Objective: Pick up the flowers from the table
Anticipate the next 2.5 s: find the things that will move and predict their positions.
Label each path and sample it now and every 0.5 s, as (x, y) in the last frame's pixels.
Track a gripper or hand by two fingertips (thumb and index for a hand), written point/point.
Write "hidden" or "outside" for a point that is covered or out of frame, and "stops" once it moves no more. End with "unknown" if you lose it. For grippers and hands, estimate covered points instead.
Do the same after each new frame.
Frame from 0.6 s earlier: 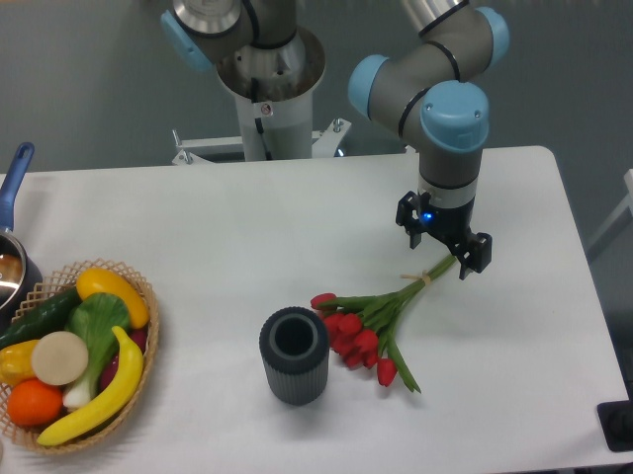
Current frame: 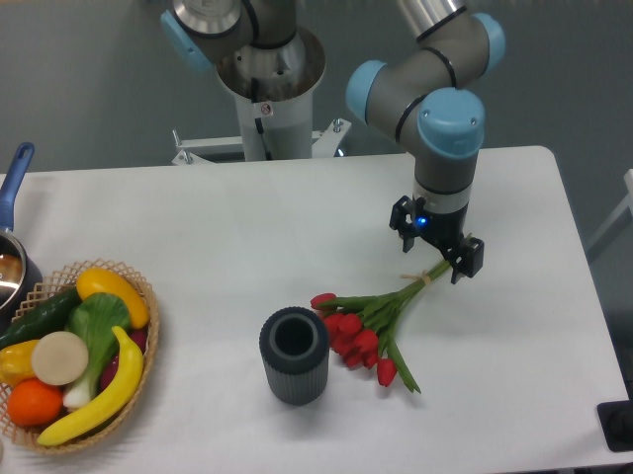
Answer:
dark grey ribbed vase: (295, 355) (290, 351) (286, 347) (233, 326) (226, 321) (226, 321)
human hand: outside outside (298, 390)/(249, 346) (249, 384)/(205, 356) (235, 419)/(210, 393) outside
gripper: (456, 277)/(411, 248) (429, 296)/(389, 266) (417, 296)/(378, 266) (413, 305)/(375, 275) (402, 305)/(386, 292) (401, 299)/(395, 295)

